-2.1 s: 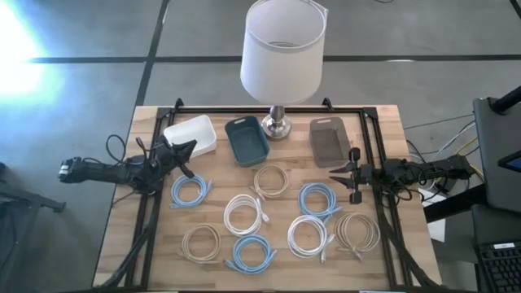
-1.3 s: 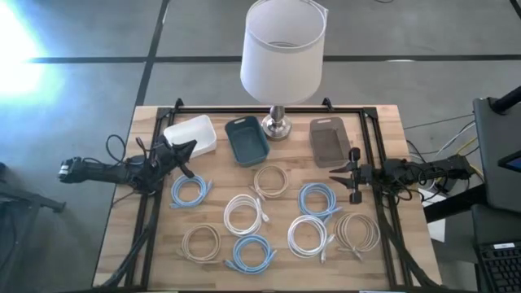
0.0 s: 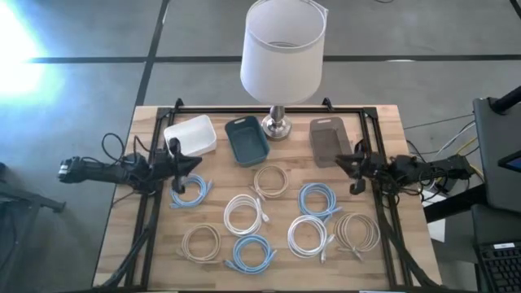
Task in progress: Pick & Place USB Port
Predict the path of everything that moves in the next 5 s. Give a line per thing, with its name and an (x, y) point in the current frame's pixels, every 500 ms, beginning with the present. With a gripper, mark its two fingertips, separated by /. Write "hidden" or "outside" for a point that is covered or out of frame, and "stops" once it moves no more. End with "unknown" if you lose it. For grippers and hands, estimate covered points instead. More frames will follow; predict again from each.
blue coiled cable: (189, 190) (189, 190) (189, 190) (189, 190) (190, 190) (197, 190) (211, 195) (217, 196) (216, 197) (212, 175) (202, 143)
robot's left gripper: (205, 161)/(205, 161) (203, 164)/(204, 173) (203, 172)/(205, 181) (201, 178)/(202, 186) (199, 176)/(201, 184) (206, 182)/(206, 186) (217, 180)/(217, 180) (215, 176)/(217, 185) (214, 182)/(215, 188) (205, 158)/(206, 160) (195, 120)/(196, 122)
robot's right gripper: (335, 160)/(335, 157) (330, 166)/(330, 159) (305, 171)/(307, 160) (290, 171)/(293, 161) stops

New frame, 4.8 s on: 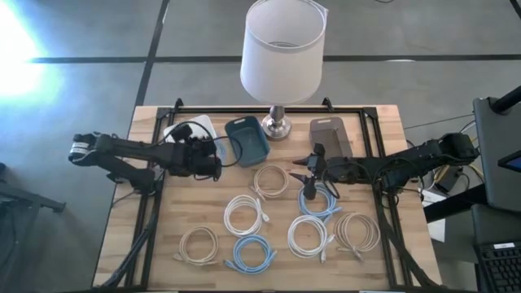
blue coiled cable: (208, 154) (192, 127) (190, 134) stops
blue coiled cable: (317, 200) (317, 200) (317, 200) (317, 200) (317, 200) (317, 200) (316, 200) (315, 199) (310, 199) (303, 199) (300, 189)
robot's left gripper: (201, 137)/(202, 139) (180, 113)/(181, 114) (184, 116)/(185, 118) (186, 116)/(189, 122) (185, 112)/(189, 120) (218, 132)/(223, 141) (241, 148)/(243, 157) stops
robot's right gripper: (289, 173)/(292, 163) (290, 173)/(293, 164) (288, 171)/(291, 162) (287, 178)/(289, 169) (293, 183)/(297, 176) (301, 189)/(306, 184) (295, 203)/(301, 198) (296, 202)/(304, 197) (292, 209)/(299, 203) (287, 211)/(289, 209) (293, 210)/(293, 209)

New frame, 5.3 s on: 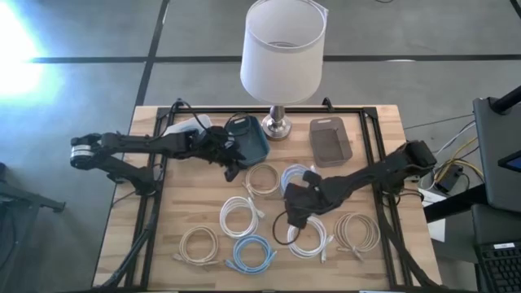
blue coiled cable: (299, 181) (303, 157) (297, 151) (286, 155) (283, 155) (281, 155) (274, 155) (268, 156) (265, 154) (262, 153) (259, 154)
robot's left gripper: (245, 158)/(248, 166) (254, 168)/(255, 176) (257, 165)/(257, 173) (260, 161)/(258, 171) (259, 164)/(258, 173) (259, 160)/(258, 170) (261, 158)/(260, 168) (261, 160)/(259, 170) (261, 162)/(259, 172) (261, 168)/(257, 179) (262, 158)/(260, 170)
robot's right gripper: (294, 199)/(294, 199) (299, 176)/(299, 176) (289, 173)/(289, 173) (284, 175)/(284, 175) (283, 175)/(283, 175) (282, 174)/(282, 174) (271, 174)/(271, 174) (263, 176)/(263, 176) (260, 173)/(260, 173) (261, 169)/(261, 169) (259, 174)/(259, 174)

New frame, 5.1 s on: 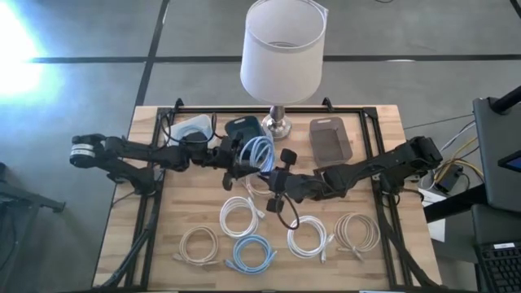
blue coiled cable: (190, 138) (190, 138) (190, 138) (190, 138) (190, 138) (192, 142) (193, 146) (193, 146) (193, 146) (195, 151) (195, 151)
blue coiled cable: (258, 154) (243, 147) (220, 141) (197, 137) (195, 135) (195, 139) (195, 141) (195, 141) (195, 141) (198, 146) (196, 145)
white plastic bin: (190, 137) (190, 137) (190, 137) (190, 137) (190, 137) (191, 141) (192, 145) (192, 145) (192, 145) (195, 150) (195, 150)
robot's left gripper: (262, 158)/(261, 169) (256, 163)/(256, 165) (213, 149)/(214, 151) (202, 147)/(204, 149) (203, 143)/(205, 145) (206, 148)/(207, 150) (193, 137)/(197, 141) (182, 132)/(188, 137) (186, 135)/(187, 135) (195, 146)/(195, 147) (179, 136)/(182, 139)
robot's right gripper: (259, 174)/(259, 174) (265, 180)/(267, 173) (269, 187)/(271, 180) stops

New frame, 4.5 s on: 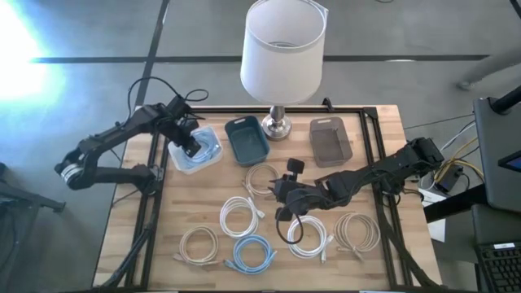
white coiled cable: (239, 216) (239, 216) (239, 216) (239, 216) (239, 216) (239, 216) (239, 216) (241, 212) (244, 206) (248, 185) (251, 151)
robot's left gripper: (195, 146)/(195, 147) (179, 136)/(182, 139) (175, 129)/(181, 136) (186, 132)/(191, 139) (225, 157)/(226, 163) (234, 186)/(232, 193) (236, 194)/(236, 201) (237, 200)/(237, 205) (243, 196)/(243, 197) (245, 170)/(245, 172) (248, 135)/(248, 136)
robot's right gripper: (269, 186)/(270, 182) (269, 186)/(270, 182) (269, 187)/(270, 182) (269, 187)/(270, 182) (271, 193)/(272, 187) stops

